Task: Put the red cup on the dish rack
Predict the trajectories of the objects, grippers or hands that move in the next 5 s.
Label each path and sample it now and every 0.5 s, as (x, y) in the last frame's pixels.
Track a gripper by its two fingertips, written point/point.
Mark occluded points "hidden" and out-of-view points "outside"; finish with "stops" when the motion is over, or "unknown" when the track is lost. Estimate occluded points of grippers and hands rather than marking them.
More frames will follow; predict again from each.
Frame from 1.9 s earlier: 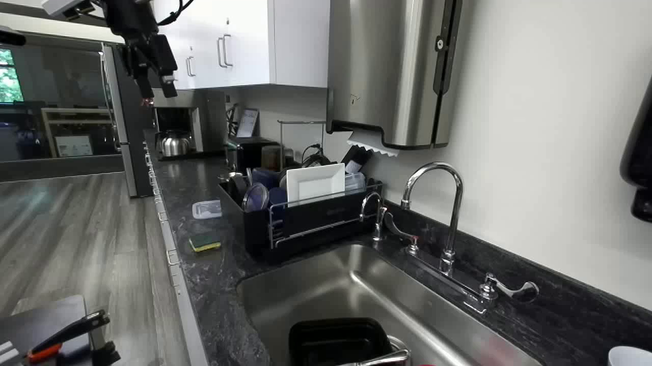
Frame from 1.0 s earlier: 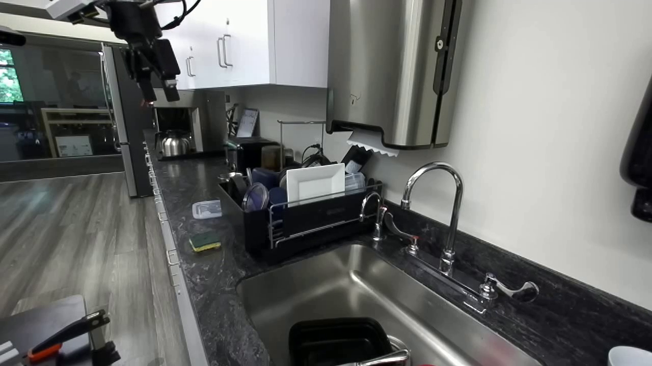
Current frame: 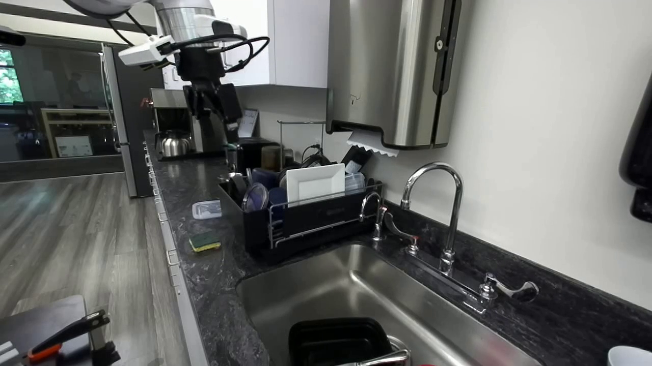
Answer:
black robot gripper: (207, 139)/(233, 141) (235, 167)/(259, 171) (256, 188)/(282, 193) (273, 205)/(299, 213) (275, 206)/(299, 214) (297, 220)/(323, 232) (340, 233)/(369, 254) (377, 265)/(411, 297) (400, 298)/(437, 339) (404, 309)/(439, 351) (407, 320)/(441, 364)

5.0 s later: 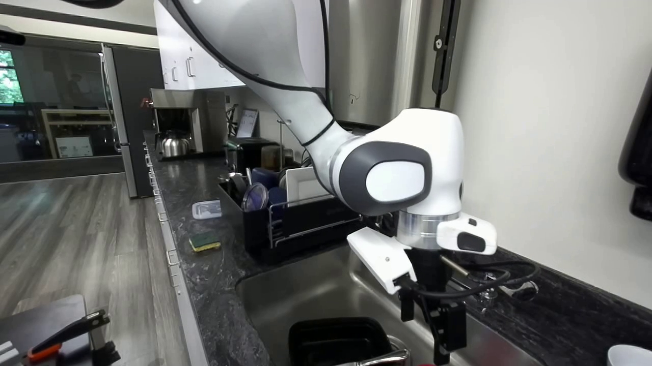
black robot gripper: (407, 320)/(441, 364) (414, 333)/(451, 365) (424, 350)/(460, 365) outside outside outside outside outside outside outside outside

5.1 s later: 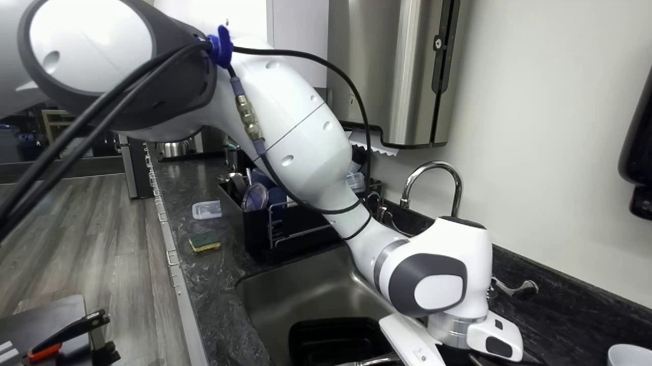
red cup: hidden hidden hidden (446, 358) (432, 324) (396, 306) (358, 283) (322, 261) (312, 258) (302, 242) (293, 211)
black robot gripper: outside outside outside (447, 356)/(460, 364) (434, 322)/(447, 342) (399, 304)/(411, 324) (362, 281)/(373, 297) (327, 258)/(338, 272) (318, 254)/(327, 268) (308, 238)/(318, 250) (298, 206)/(308, 217)

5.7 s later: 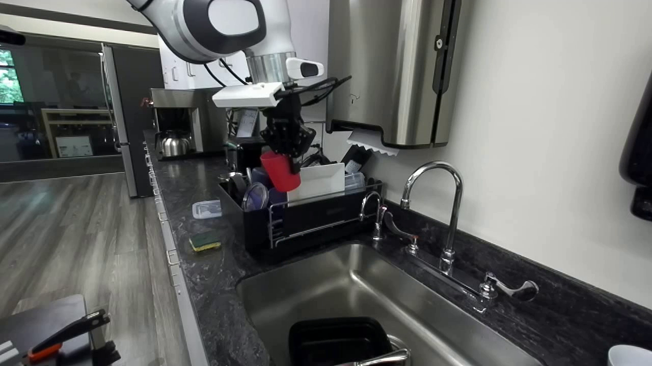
red cup: (280, 171) (262, 161) (243, 151) (229, 153) (220, 159) (217, 161) (222, 162) (234, 164) (237, 168) stops
black robot gripper: (285, 165)/(295, 173) (266, 157)/(276, 164) (247, 149)/(256, 156) (233, 152)/(242, 158) (224, 158)/(232, 165) (221, 161)/(229, 167) (226, 161)/(234, 167) (238, 163)/(246, 169) (242, 166)/(250, 172) stops

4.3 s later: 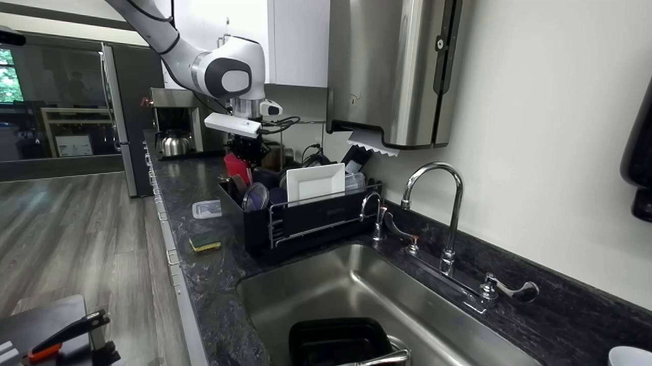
red cup: (237, 169) (239, 168) (242, 167) (251, 162) (260, 158) (266, 161) (271, 167) (261, 177) stops
black robot gripper: (242, 167)/(251, 173) (244, 166)/(252, 172) (247, 165)/(255, 171) (256, 160)/(265, 166) (265, 156)/(275, 161) (271, 158)/(280, 163) (275, 163)/(284, 168) (265, 170)/(277, 175) (261, 171)/(274, 176) (255, 170)/(278, 177) (247, 170)/(280, 179)

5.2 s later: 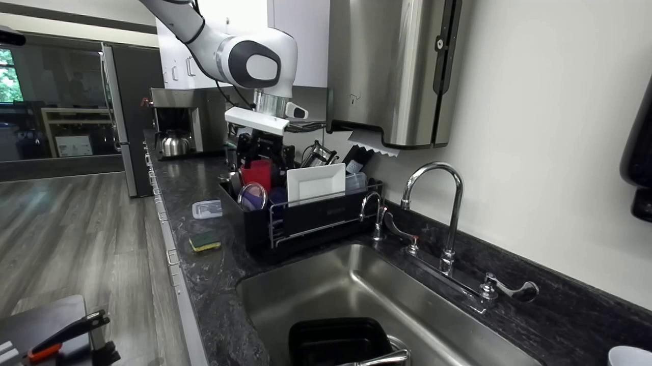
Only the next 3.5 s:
black robot gripper: (243, 171)/(281, 181) (250, 159)/(286, 169) (256, 148)/(291, 157) (267, 141)/(301, 151) (287, 145)/(320, 154) (306, 148)/(340, 157) (308, 165)/(341, 178) (297, 180)/(330, 196)

